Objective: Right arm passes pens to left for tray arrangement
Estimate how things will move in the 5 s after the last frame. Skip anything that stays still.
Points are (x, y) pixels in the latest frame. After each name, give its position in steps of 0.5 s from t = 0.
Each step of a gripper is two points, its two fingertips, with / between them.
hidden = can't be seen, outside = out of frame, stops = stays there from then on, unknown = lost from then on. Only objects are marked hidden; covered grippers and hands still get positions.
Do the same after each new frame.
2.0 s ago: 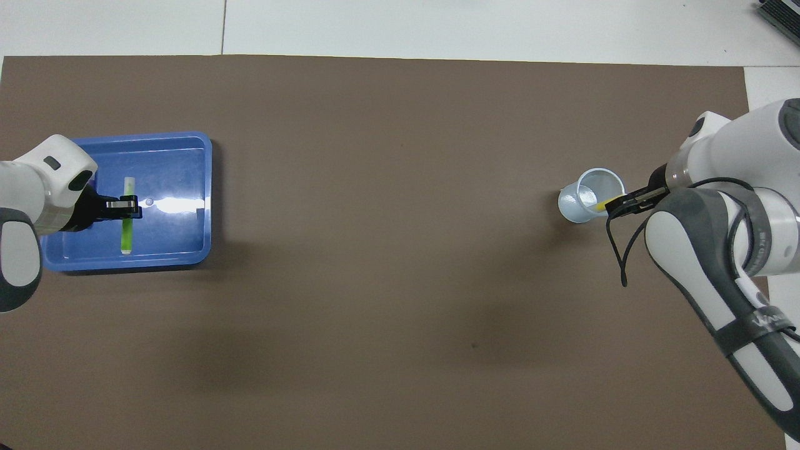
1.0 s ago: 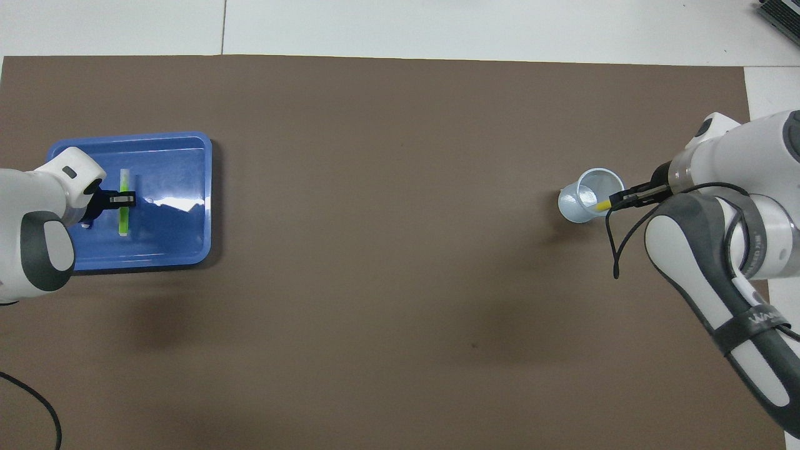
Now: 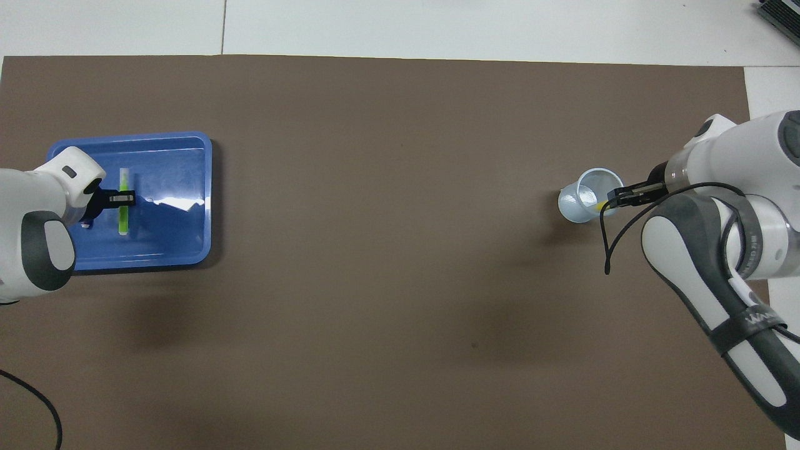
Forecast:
yellow pen: (596, 207) (596, 207) (596, 207) (596, 207) (596, 207) (596, 207) (598, 201) (616, 185) (568, 176) (454, 168) (358, 170)
robot's left gripper: (130, 197)/(122, 197) (129, 197)/(120, 197) (131, 197)/(114, 198) (138, 195)/(95, 196) (137, 188)/(92, 188) (128, 168)/(80, 167) (137, 181)/(90, 179) (144, 180)/(97, 191) (172, 203)/(134, 233) (194, 199)/(167, 244) (214, 179)/(199, 232)
robot's right gripper: (640, 197)/(612, 202) (635, 196)/(613, 200) (632, 196)/(614, 199) (631, 197)/(614, 200) (631, 197)/(614, 200) (626, 198)/(617, 199) (626, 193)/(617, 194) (649, 175)/(638, 176) (612, 174)/(602, 173) (472, 169)/(463, 163) (376, 177)/(369, 168)

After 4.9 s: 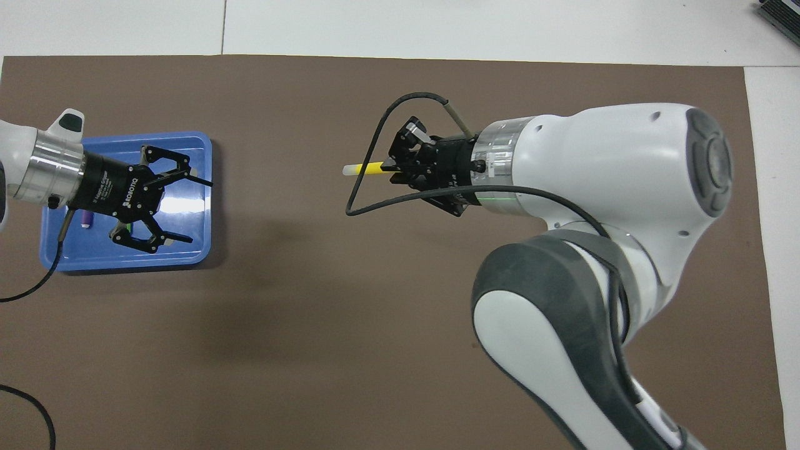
yellow pen: (369, 169) (318, 172) (295, 180) (295, 180) (295, 180) (295, 180) (296, 179) (296, 177) (291, 176) (272, 186) (241, 197)
robot's left gripper: (207, 184)/(189, 235) (219, 151)/(210, 208) (256, 139)/(247, 198) (285, 144)/(277, 197) (300, 153)/(292, 198) (301, 160)/(296, 192) (302, 170)/(300, 184) (301, 172)/(300, 182) (293, 169)/(292, 179) (266, 174)/(262, 184) (244, 182)/(236, 188)
robot's right gripper: (392, 175)/(384, 165) (341, 181)/(334, 171) (317, 188)/(311, 179) (318, 188)/(311, 179) (318, 188)/(311, 179) (318, 188)/(311, 179) (318, 187)/(312, 178) (319, 187)/(312, 178) (327, 195)/(308, 167) (384, 199)/(343, 157) (496, 193)/(441, 173)

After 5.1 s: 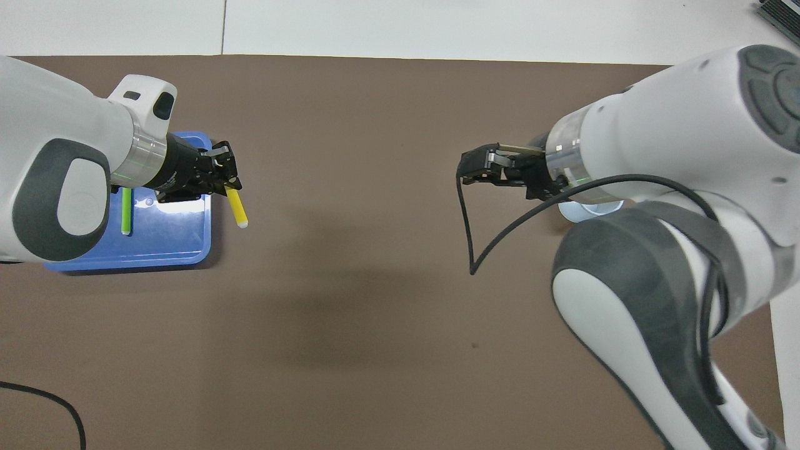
yellow pen: (234, 200) (211, 199) (189, 195) (186, 194) (175, 190) (169, 187) (172, 188) (173, 191) (175, 194) (176, 202) (176, 205)
robot's left gripper: (235, 183)/(228, 188) (216, 186)/(208, 189) (194, 188)/(186, 190) (191, 187)/(183, 188) (177, 183)/(169, 183) (173, 181)/(165, 181) (174, 182)/(167, 183) (177, 186)/(170, 187) (179, 188)/(171, 189) (180, 196)/(173, 196) (180, 200)/(172, 201)
robot's right gripper: (527, 191)/(469, 177) (648, 198)/(589, 195) (709, 238)/(644, 239) (741, 241)/(675, 244) (735, 243)/(670, 246) (709, 238)/(647, 243) (710, 238)/(648, 243) (707, 241)/(645, 246) (727, 242)/(665, 247) (722, 239)/(659, 245) (719, 238)/(657, 244)

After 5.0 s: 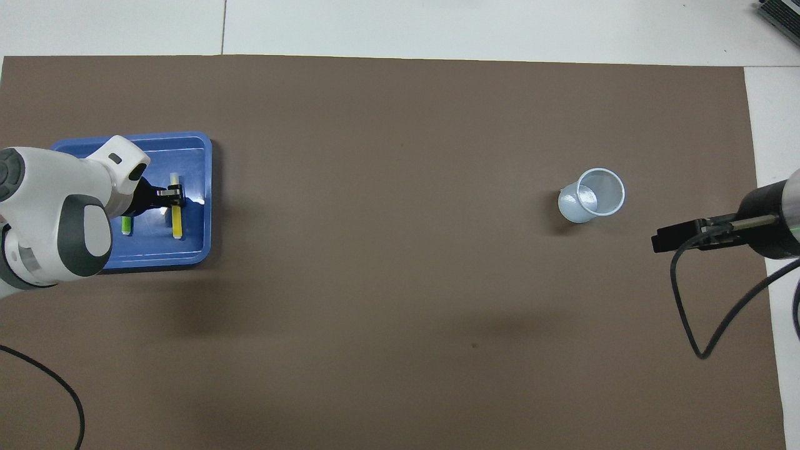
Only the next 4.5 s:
robot's left gripper: (181, 199)/(172, 201) (193, 194)/(154, 202) (185, 179)/(144, 188) (175, 173)/(130, 181) (167, 176)/(119, 185) (151, 179)/(98, 189) (115, 197)/(51, 207) (88, 204)/(19, 212) stops

